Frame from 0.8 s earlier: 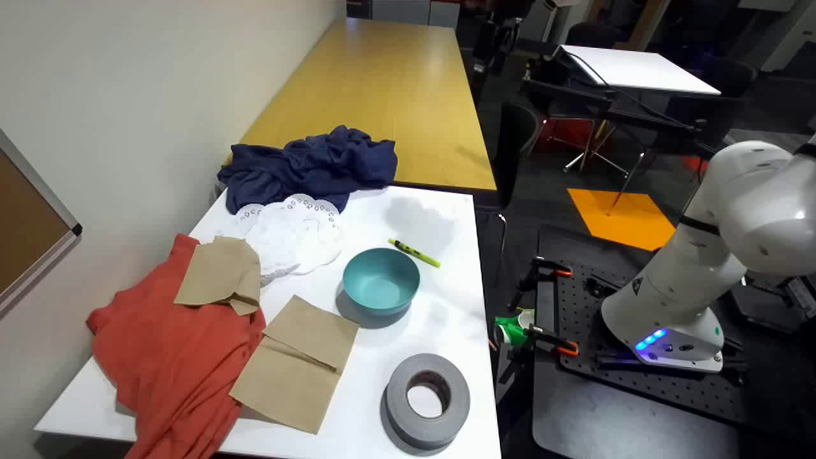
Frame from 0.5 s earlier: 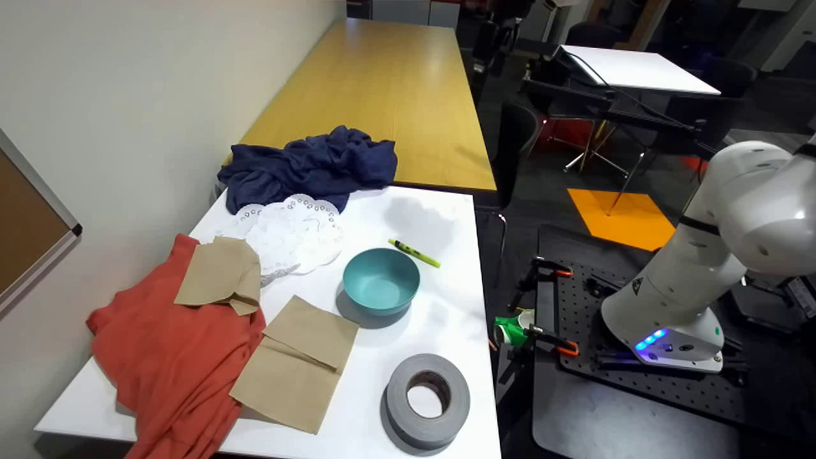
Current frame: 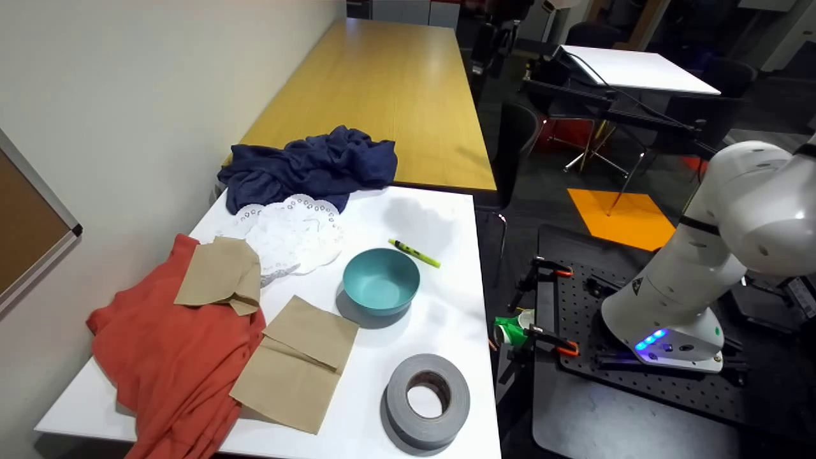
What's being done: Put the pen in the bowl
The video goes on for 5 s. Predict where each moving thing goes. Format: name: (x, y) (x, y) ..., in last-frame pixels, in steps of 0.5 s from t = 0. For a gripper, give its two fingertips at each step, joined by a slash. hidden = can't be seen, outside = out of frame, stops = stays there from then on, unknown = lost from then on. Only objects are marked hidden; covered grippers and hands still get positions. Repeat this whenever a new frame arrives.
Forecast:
yellow-green pen: (414, 252) (414, 252) (414, 252) (414, 252) (414, 252) (414, 252) (414, 252) (414, 252) (414, 252) (413, 250) (398, 225)
gripper: (491, 77)/(475, 86) (467, 114)/(452, 128) (441, 159)/(427, 177) (427, 191)/(413, 211) (426, 205)/(412, 225) (425, 211)/(411, 231) (422, 225)/(409, 246) (422, 233)/(408, 253) (419, 242)/(410, 255) (412, 247)/(409, 250) (396, 221)/(393, 225)

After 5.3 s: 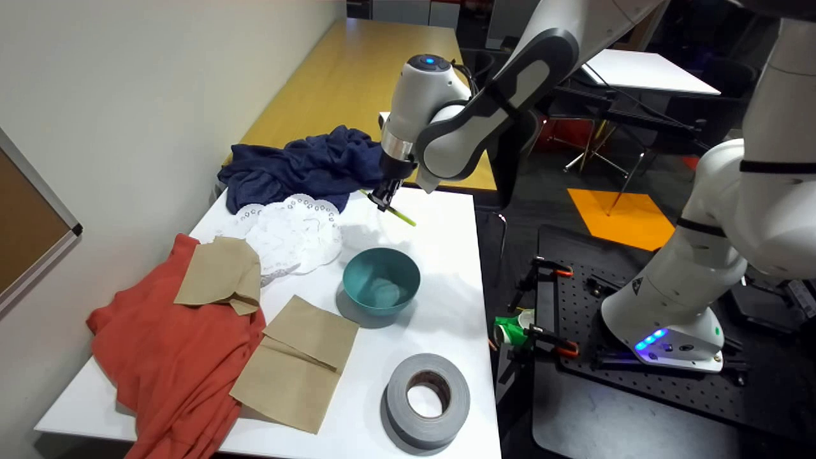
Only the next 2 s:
yellow-green pen: (388, 208) (372, 220) (365, 247) (371, 275) (372, 286)
gripper: (385, 204)/(382, 209) (362, 218)/(360, 223) (362, 235)/(360, 240) (368, 233)/(364, 247) (371, 225)/(364, 250)

